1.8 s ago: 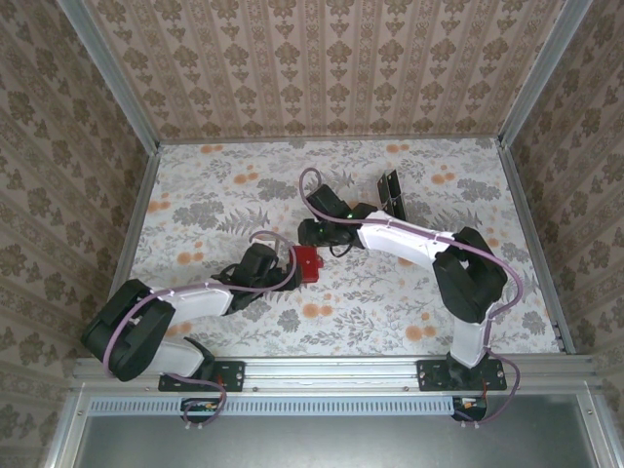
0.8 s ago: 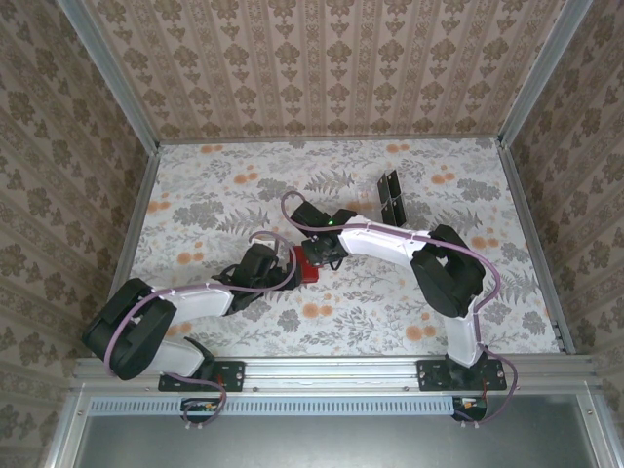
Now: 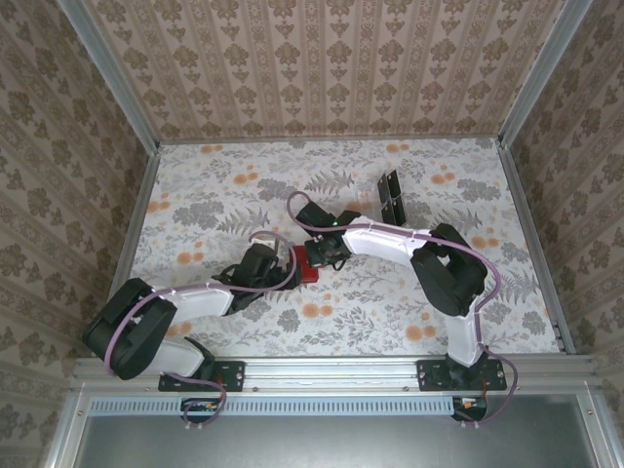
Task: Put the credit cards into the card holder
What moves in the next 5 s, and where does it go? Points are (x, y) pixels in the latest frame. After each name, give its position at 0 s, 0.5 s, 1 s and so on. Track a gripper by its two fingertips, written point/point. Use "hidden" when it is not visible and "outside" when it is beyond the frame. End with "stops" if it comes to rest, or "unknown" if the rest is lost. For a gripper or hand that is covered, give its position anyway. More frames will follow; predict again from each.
robot's right gripper: (321, 258)/(322, 257) (311, 256)/(312, 256) (306, 255)/(307, 255) (303, 258)/(304, 258) (302, 259)/(302, 259) stops

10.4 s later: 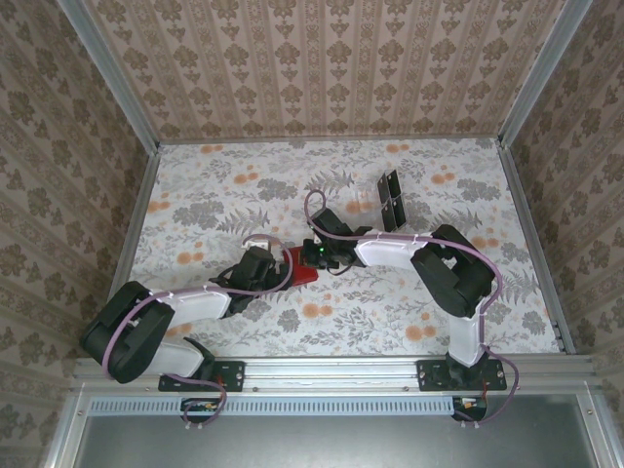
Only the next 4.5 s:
robot's left gripper: (254, 270)/(286, 270) (254, 270)/(286, 270) (255, 270)/(286, 270) (256, 269)/(287, 269) (256, 269)/(287, 269) (255, 267)/(286, 266) (215, 225)/(249, 218) (163, 201)/(200, 192) (185, 228)/(219, 226) (188, 222)/(222, 222)
robot's right gripper: (302, 261)/(303, 261) (302, 262)/(303, 262) (303, 262)/(304, 262) (303, 262)/(304, 263) (300, 261)/(305, 263) (291, 246)/(307, 251) (343, 181)/(373, 193) (434, 193)/(469, 209) (440, 223)/(475, 232) (423, 217)/(457, 220)

